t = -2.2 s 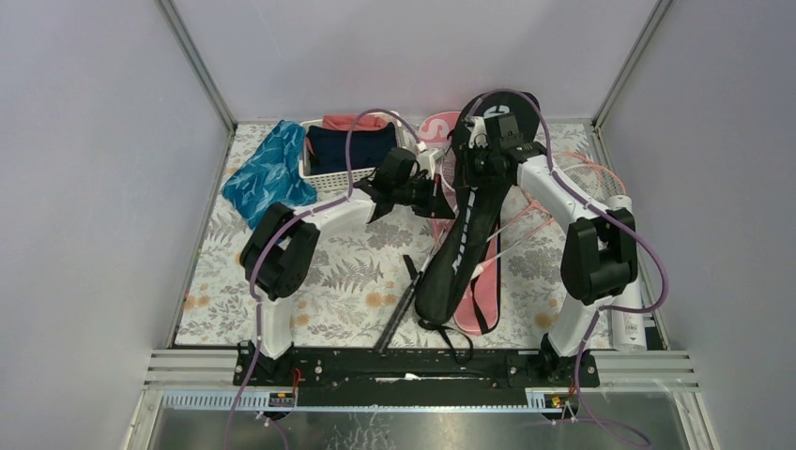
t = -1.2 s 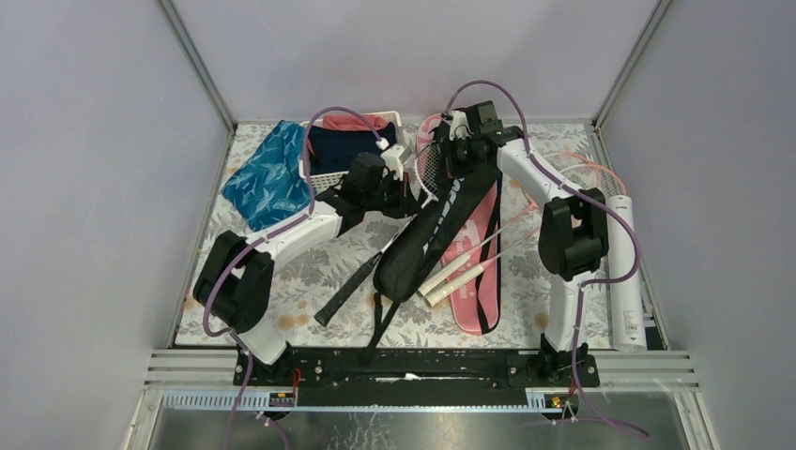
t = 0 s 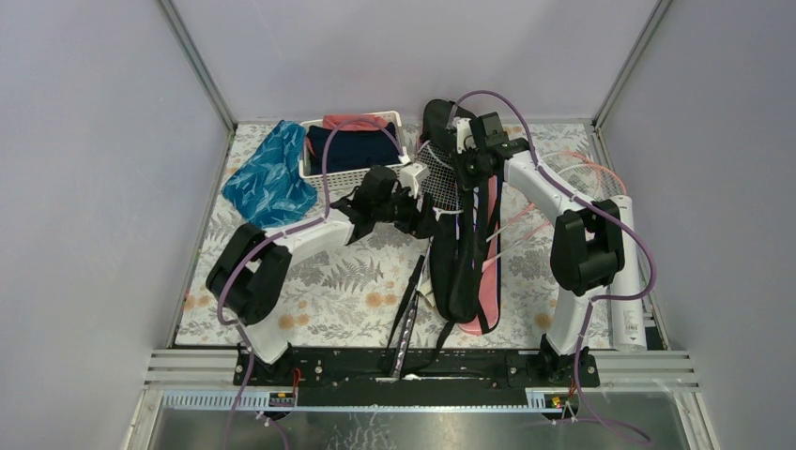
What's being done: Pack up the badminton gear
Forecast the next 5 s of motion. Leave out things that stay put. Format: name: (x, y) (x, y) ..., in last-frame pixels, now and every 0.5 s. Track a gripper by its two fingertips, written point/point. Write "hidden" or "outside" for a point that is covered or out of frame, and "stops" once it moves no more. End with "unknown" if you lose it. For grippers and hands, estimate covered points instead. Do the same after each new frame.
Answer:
black-handled racket: (429, 240) (429, 240) (429, 240) (434, 236) (446, 231) (448, 230) (449, 229) (453, 226) (462, 221) stops
robot's left gripper: (427, 222)/(443, 230) (431, 244)/(439, 248) (437, 246)/(439, 247) (449, 238)/(450, 238) (460, 221)/(461, 221) (450, 217)/(461, 214) (445, 249)/(457, 247) (459, 245)/(460, 245) (465, 231)/(465, 231) (465, 226)/(465, 226) (464, 226)/(470, 224)
robot's right gripper: (459, 186)/(459, 186) (459, 188)/(459, 188) (458, 192)/(458, 192) (453, 195)/(453, 195) (452, 197)/(452, 197) stops

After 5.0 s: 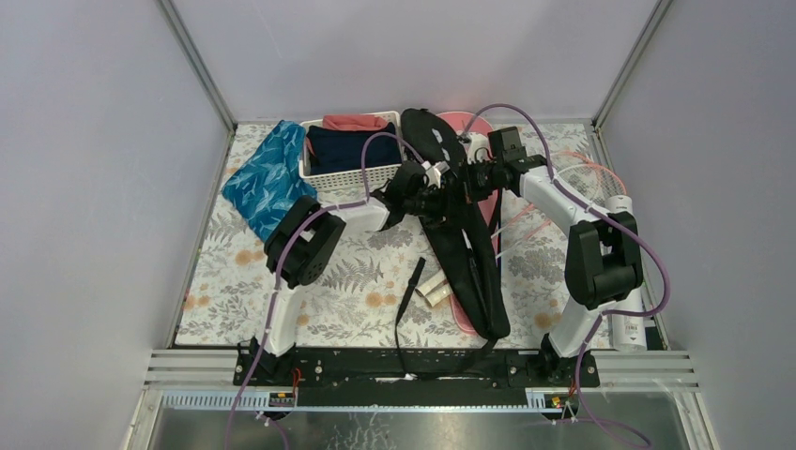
black Crossway racket bag: (458, 215) (456, 222) (458, 237) (458, 253) (460, 268) (451, 265) (431, 247) (413, 225) (407, 210) (416, 216) (426, 218)
black-handled racket: (460, 224) (460, 227) (462, 237) (461, 248) (460, 262) (448, 260) (427, 242) (411, 224) (407, 212) (418, 216) (426, 218)
robot's left gripper: (463, 227)/(470, 224) (437, 204)/(448, 221) (383, 166)/(389, 203) (376, 136)/(373, 175) (379, 150)/(368, 184) (376, 183)/(373, 190) (328, 184)/(328, 185) (311, 201)/(311, 202) (341, 223)/(341, 223) (370, 227)/(370, 228) (373, 227)/(373, 227)
robot's right gripper: (450, 201)/(450, 201) (454, 201)/(454, 201) (456, 205)/(456, 205) (457, 220)/(457, 220) (456, 237)/(456, 237) (451, 237)/(451, 237) (435, 215)/(437, 213) (434, 193)/(448, 181) (420, 184)/(433, 173) (392, 221)/(401, 212) (387, 229)/(396, 220)

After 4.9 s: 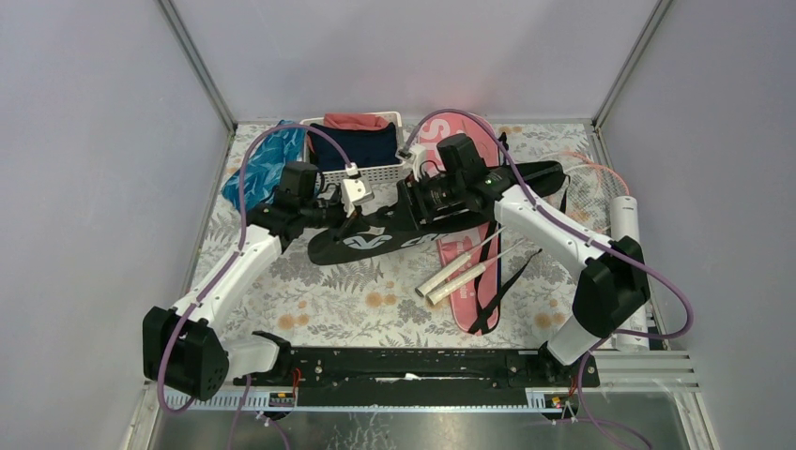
black Crossway racket bag: (425, 218) (428, 218) (428, 218) (428, 217) (429, 216) (433, 216) (433, 214) (427, 209) (417, 205) stops
robot's left gripper: (373, 226)/(373, 227) (375, 228)/(375, 228) (375, 228)/(375, 229) (375, 228)/(375, 229) (375, 228)/(375, 229) (373, 227)/(373, 228) (370, 226)/(370, 226) (362, 218)/(362, 219) (348, 212)/(348, 212) (333, 214)/(333, 214) (316, 217)/(316, 218)
robot's right gripper: (387, 229)/(396, 220) (380, 224)/(389, 215) (380, 225)/(387, 218) (383, 221)/(386, 217) (386, 218)/(386, 218) (389, 219)/(389, 219) (398, 219)/(398, 219) (428, 206)/(428, 206) (475, 197)/(475, 197) (515, 193)/(515, 193) (533, 198)/(533, 198)

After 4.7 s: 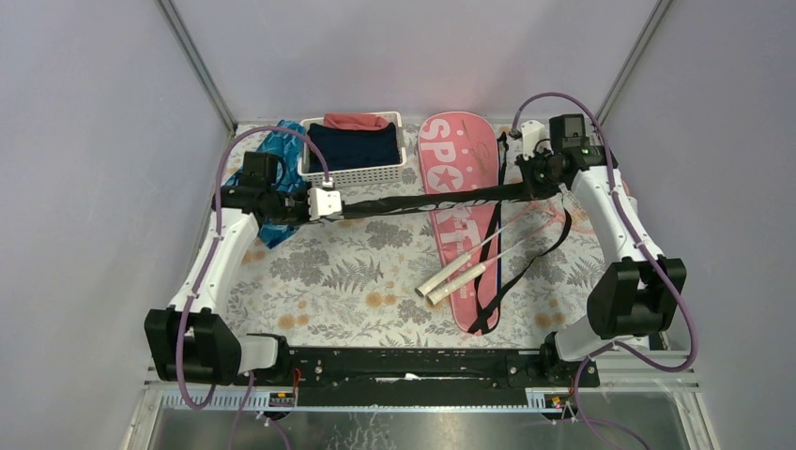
black Crossway racket bag: (419, 203) (414, 208) (402, 214) (370, 197) (326, 159) (305, 142) (315, 174) (320, 200) (321, 208) stops
blue patterned bag: (271, 185) (273, 185) (274, 185) (274, 185) (274, 185) (274, 185) (269, 177) (266, 172) stops
robot's left gripper: (326, 212)/(326, 213) (313, 219)/(313, 219) (305, 220)/(306, 221) (308, 206)/(308, 207) (280, 184)/(280, 185) (257, 166)/(257, 167) (271, 207)/(274, 214) (279, 239)/(285, 270) (294, 205)/(308, 236) (358, 214)/(369, 245) (409, 221)/(423, 245)
robot's right gripper: (526, 193)/(526, 193) (533, 201)/(533, 201) (546, 209)/(546, 209) (543, 193)/(550, 190) (535, 171)/(562, 163) (528, 179)/(553, 172) (517, 183)/(540, 178) (500, 197)/(523, 192) (488, 201)/(513, 195) (482, 201)/(507, 197) (485, 202)/(495, 201)

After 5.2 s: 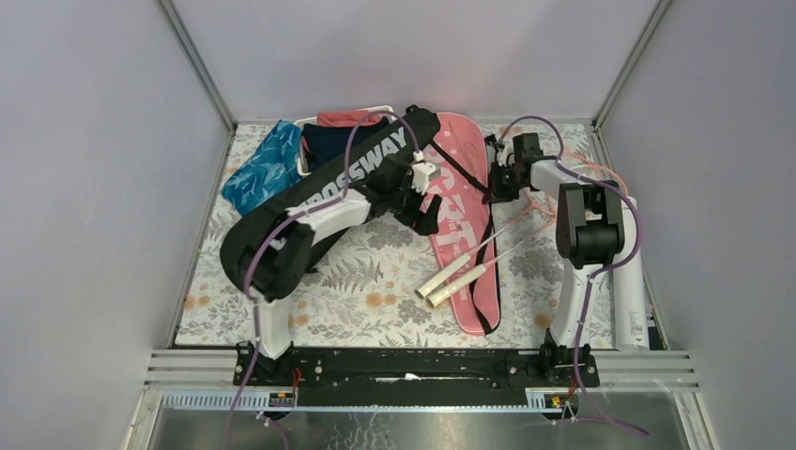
pink Sport racket bag: (460, 215) (458, 218) (458, 220) (455, 219) (441, 211) (427, 204) (416, 200) (412, 203) (401, 202) (390, 201) (403, 218)
robot's left gripper: (417, 215)/(438, 229) (414, 215)/(439, 220) (422, 214)/(435, 215) (426, 212)/(426, 212) (419, 201)/(419, 201) (410, 186)/(410, 186) (405, 165)/(405, 165) (420, 176)/(420, 176) (383, 163)/(383, 163) (368, 179)/(376, 182) (372, 178)/(391, 188)
robot's right gripper: (484, 202)/(485, 202) (480, 204)/(480, 204) (482, 207)/(482, 207) (482, 208)/(482, 208) (472, 210)/(481, 214) (472, 215)/(482, 220) (473, 221)/(486, 225) (457, 206)/(473, 214) stops

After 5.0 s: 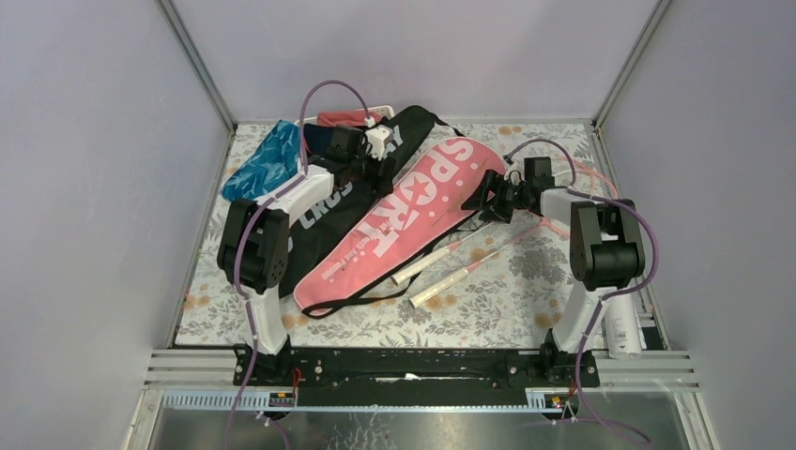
robot's left gripper: (373, 179)/(393, 189) (397, 184)/(417, 198) (392, 186)/(414, 200) (394, 191)/(414, 204) (390, 191)/(409, 207) (387, 177)/(407, 198) (385, 159)/(407, 182) (419, 211)/(433, 239) (421, 220)/(431, 236) (424, 222)/(428, 230) (427, 217)/(427, 217)
robot's right gripper: (462, 207)/(479, 216) (460, 209)/(478, 218) (462, 209)/(477, 216) (461, 207)/(474, 214) (463, 210)/(463, 210) (458, 199)/(458, 199) (456, 187)/(456, 187) (456, 182)/(456, 182) (456, 181)/(456, 181) (457, 181)/(457, 181) (457, 171)/(459, 173)

